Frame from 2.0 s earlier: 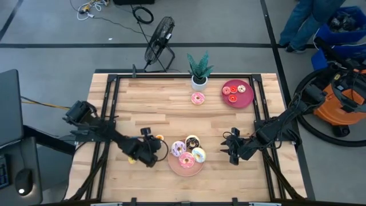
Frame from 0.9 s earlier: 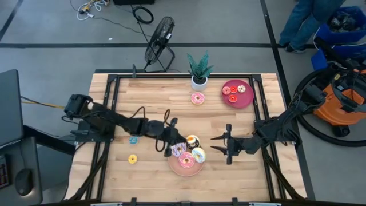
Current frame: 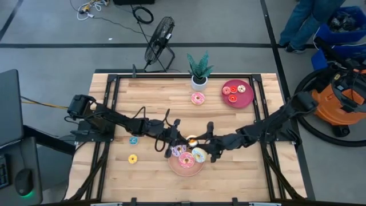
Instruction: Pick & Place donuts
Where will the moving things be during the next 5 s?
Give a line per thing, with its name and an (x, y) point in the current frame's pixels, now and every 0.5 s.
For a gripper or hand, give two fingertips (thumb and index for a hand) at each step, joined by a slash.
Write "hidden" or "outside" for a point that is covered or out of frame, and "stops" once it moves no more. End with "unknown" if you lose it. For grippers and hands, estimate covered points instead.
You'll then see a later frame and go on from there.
small chocolate donut: (192, 141) (193, 141) hidden hidden hidden hidden hidden (243, 96) stops
robot's left gripper: (190, 143)/(190, 144) (189, 139)/(189, 141) (175, 119)/(177, 124) (173, 132)/(175, 136) (173, 132)/(175, 136) (173, 132)/(175, 136) (173, 132)/(175, 136) (173, 132)/(175, 136) (173, 132)/(175, 137) (172, 136)/(174, 141) (172, 137)/(174, 141)
robot's right gripper: (195, 145)/(194, 139) (198, 144)/(198, 144) (231, 106)/(231, 106) (241, 102)/(241, 102) (242, 98)/(243, 98) (242, 98)/(243, 98) (240, 96)/(244, 94) (241, 94)/(244, 92) (241, 88)/(243, 86) (217, 103)/(218, 100) (207, 124)/(208, 121)

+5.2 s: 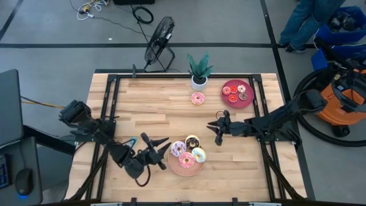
small blue donut: (133, 140) (133, 140) hidden hidden (134, 140) (134, 140) (139, 140) (157, 138) (176, 135) (183, 134) (190, 134)
robot's left gripper: (169, 138)/(171, 142) (163, 156)/(164, 160) (128, 137)/(132, 142) (122, 134)/(131, 141) (126, 133)/(134, 138) (130, 138)/(137, 143) (133, 140)/(136, 142) (158, 141)/(159, 143) (181, 133)/(181, 135) (191, 133)/(191, 136) (190, 133)/(191, 135)
robot's right gripper: (207, 126)/(208, 124) (205, 127)/(206, 124) (205, 127)/(206, 124) (206, 128)/(207, 125) (206, 128)/(207, 125) (206, 128)/(207, 125) (206, 128)/(207, 125) (203, 136)/(203, 133) (198, 137)/(198, 130) (195, 135)/(195, 129) (194, 135)/(194, 131)

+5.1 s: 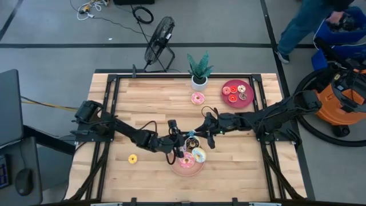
small blue donut: (192, 134) (204, 121) hidden hidden hidden (242, 103) (242, 103) hidden hidden hidden (242, 103)
person's right hand: (338, 22)/(333, 23) (300, 21)/(296, 24) (305, 24)/(301, 27) (307, 25)/(302, 28) (308, 25)/(303, 28) stops
robot's left gripper: (190, 132)/(191, 135) (184, 126)/(186, 134) (179, 129)/(182, 138) stops
robot's right gripper: (194, 134)/(194, 131) (205, 121)/(205, 121) (237, 97)/(237, 97) (238, 103)/(238, 103) (242, 102)/(245, 100) (241, 98)/(246, 94) (217, 101)/(220, 97) (202, 103)/(206, 96) (196, 98)/(203, 93) stops

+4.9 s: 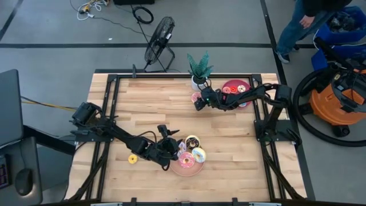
large pink sprinkled donut: (198, 98) (198, 98) (198, 97) (190, 123) (181, 148) (177, 160) stops
person's right hand: (309, 26)/(305, 29) (310, 26)/(305, 29) (311, 26)/(306, 29) (311, 26)/(306, 28) (311, 25)/(307, 28) (312, 25)/(307, 28) (311, 25)/(306, 28) (307, 24)/(303, 27) (325, 19)/(322, 23) (340, 13)/(338, 17) (304, 13)/(300, 15)
robot's left gripper: (179, 130)/(182, 139) (179, 130)/(182, 139) (179, 130)/(182, 139) (177, 132)/(180, 140) (162, 127)/(167, 136) (156, 124)/(162, 131) stops
robot's right gripper: (198, 98)/(205, 95) (200, 98)/(203, 95) (200, 96)/(201, 95) (198, 107)/(199, 106) (186, 144)/(187, 142) (175, 157)/(176, 156) (177, 160)/(177, 159) (178, 159)/(178, 158) (178, 160)/(178, 156) (179, 161)/(179, 154) (183, 164)/(183, 157)

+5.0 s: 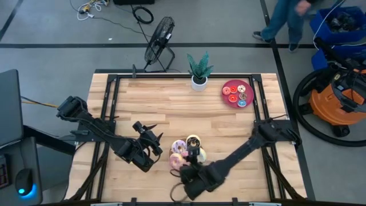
small yellow donut: hidden hidden hidden (133, 159) (134, 159) hidden (137, 161) (137, 162) (151, 146) (173, 124) (184, 119)
robot's left gripper: (157, 125)/(163, 132) (156, 133)/(161, 141) (127, 145)/(132, 152) (126, 152)/(131, 156) (133, 157)/(135, 159) (146, 160)/(146, 161) (131, 156)/(136, 162) (134, 159)/(137, 162) (149, 147)/(149, 148) (172, 118)/(172, 118) (185, 118)/(185, 119)
robot's right gripper: (183, 164)/(183, 157) (204, 169)/(205, 163) (225, 167)/(227, 161) (224, 167)/(227, 162) (224, 167)/(226, 162) (219, 164)/(222, 159) (218, 168)/(220, 162) (218, 168)/(220, 162) (217, 168)/(219, 163) (215, 144)/(217, 139) (194, 133)/(195, 128)

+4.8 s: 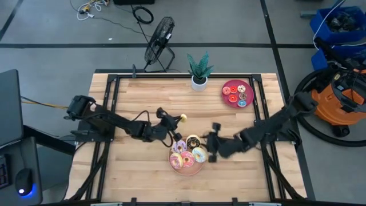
robot's left gripper: (181, 116)/(181, 117) (185, 119)/(185, 120) (186, 120)/(186, 120) (185, 120)/(187, 123) (181, 120)/(186, 128) stops
robot's right gripper: (200, 143)/(200, 138) (191, 129)/(194, 120) (188, 124)/(190, 118) (190, 121)/(190, 121) (230, 105)/(230, 104) (233, 103)/(233, 103) (236, 104)/(236, 104) (237, 102)/(239, 101) (237, 103)/(243, 101) (241, 103)/(245, 102) (244, 102)/(248, 101)

